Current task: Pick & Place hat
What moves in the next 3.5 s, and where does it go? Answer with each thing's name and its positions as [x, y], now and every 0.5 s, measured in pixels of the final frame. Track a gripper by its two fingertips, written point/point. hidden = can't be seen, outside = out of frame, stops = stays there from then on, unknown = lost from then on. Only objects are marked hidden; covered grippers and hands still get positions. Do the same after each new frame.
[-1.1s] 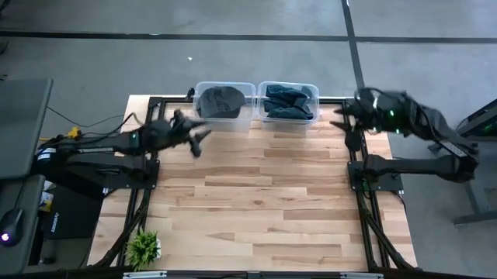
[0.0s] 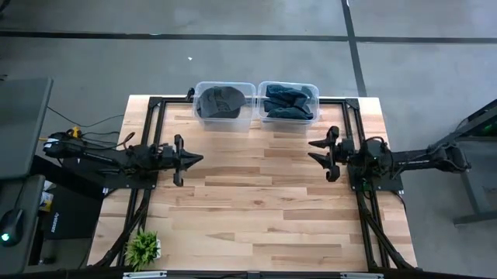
robot's right gripper: [308, 153]/[308, 143] [309, 155]/[309, 147] [314, 152]/[314, 146] [319, 146]/[319, 145] stops

